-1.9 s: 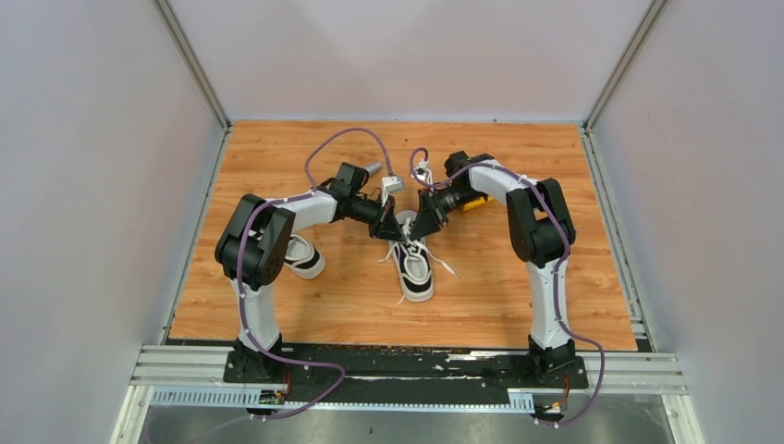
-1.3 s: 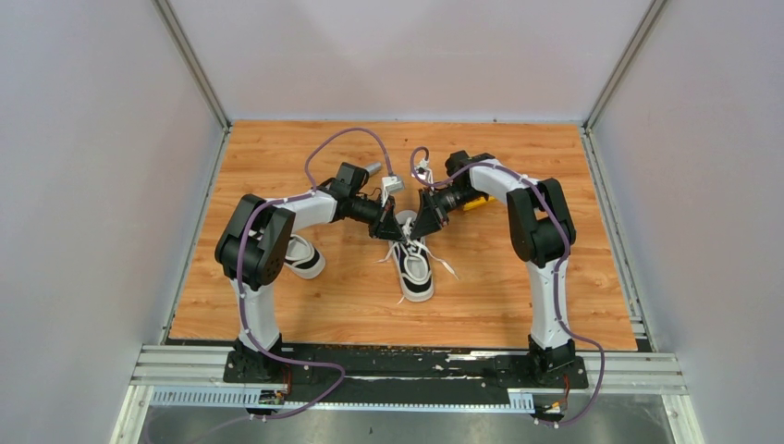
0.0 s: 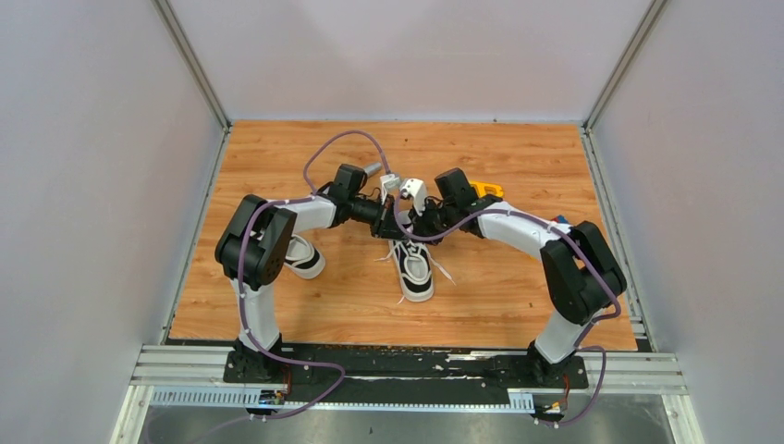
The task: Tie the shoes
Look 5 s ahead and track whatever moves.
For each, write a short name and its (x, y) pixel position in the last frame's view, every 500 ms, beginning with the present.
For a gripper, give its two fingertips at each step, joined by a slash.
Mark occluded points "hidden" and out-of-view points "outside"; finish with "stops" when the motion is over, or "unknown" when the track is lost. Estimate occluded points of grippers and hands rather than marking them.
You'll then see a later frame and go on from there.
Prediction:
robot's right gripper: (411, 241)/(412, 240) (414, 236)/(414, 236) (411, 244)/(417, 238) (433, 218)/(441, 212) (425, 225)/(426, 223) (420, 232)/(421, 230) (415, 241)/(416, 238) (417, 240)/(419, 234) (417, 236)/(418, 231) (413, 240)/(414, 236) (412, 241)/(412, 238)

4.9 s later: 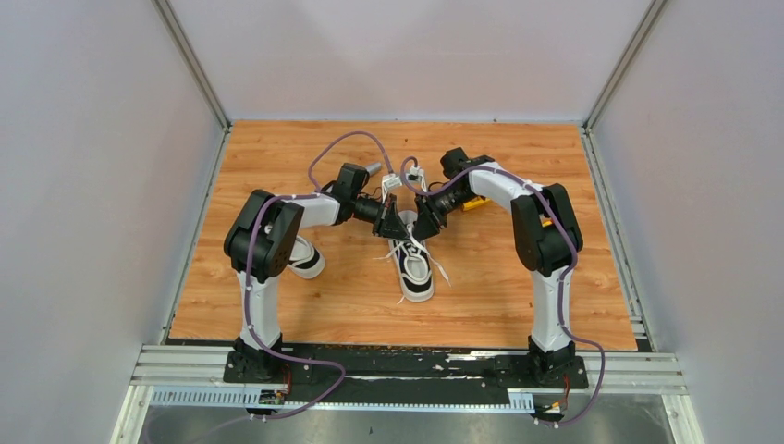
robot's right gripper: (412, 241)/(413, 238) (408, 240)/(409, 237) (414, 239)/(414, 238) (418, 239)/(419, 238) (419, 237)/(420, 237) (421, 234)/(421, 233) (423, 228)/(423, 226) (416, 235)/(417, 231) stops

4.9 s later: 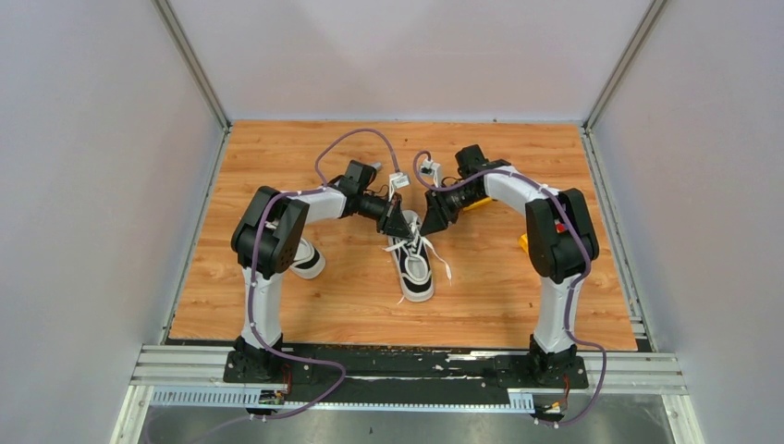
robot's right gripper: (420, 234)/(422, 231) (416, 240)/(416, 239) (413, 249)/(413, 248) (415, 248)/(417, 244) (428, 235)/(431, 229) (420, 237)/(422, 232) (422, 239)/(423, 236) (417, 241)/(417, 238) (414, 240)/(415, 237) (411, 239)/(412, 238) (407, 239)/(408, 238)

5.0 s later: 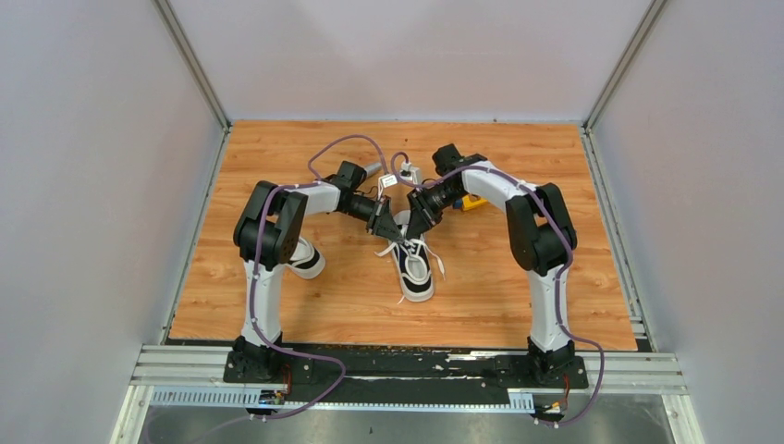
robot's right gripper: (406, 239)/(407, 238) (404, 242)/(408, 239) (405, 237)/(410, 230) (414, 228)/(413, 214) (410, 239)/(405, 225) (410, 239)/(405, 226) (407, 240)/(402, 229) (405, 239)/(404, 237) (409, 236)/(409, 235) (413, 242)/(414, 241) (408, 252)/(416, 243)

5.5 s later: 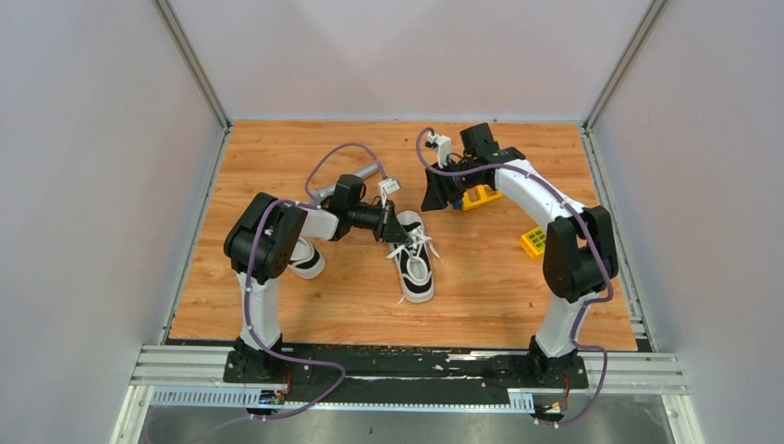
robot's left gripper: (414, 242)/(414, 242) (414, 243)/(414, 243) (414, 242)/(414, 242) (414, 242)/(414, 242) (415, 241)/(415, 241) (414, 243)/(414, 243) (413, 244)/(413, 244) (413, 243)/(413, 243) (413, 242)/(413, 242) (409, 231)/(412, 235) (408, 225)/(414, 229)
robot's right gripper: (421, 210)/(427, 206) (417, 231)/(419, 229) (416, 239)/(418, 237) (414, 242)/(416, 239) (413, 240)/(414, 238) (417, 239)/(417, 239) (422, 235)/(422, 235) stops

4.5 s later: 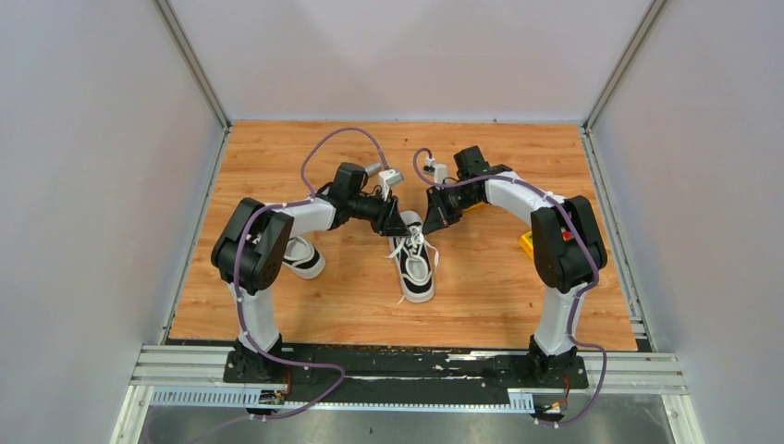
robot's left gripper: (409, 231)/(412, 235) (408, 224)/(414, 229) (408, 234)/(413, 235) (413, 234)/(418, 234) (419, 237)/(419, 237) (402, 243)/(402, 243) (386, 252)/(386, 252) (374, 248)/(374, 248) (364, 252)/(364, 252) (391, 241)/(391, 241) (393, 240)/(393, 240)
robot's right gripper: (423, 232)/(424, 232) (424, 233)/(424, 232) (423, 234)/(424, 234) (423, 234)/(424, 234) (424, 235)/(424, 234) (429, 236)/(429, 236) (437, 239)/(438, 239) (442, 237)/(442, 237) (452, 239)/(453, 239) (417, 221)/(433, 223) (407, 227)/(419, 229)

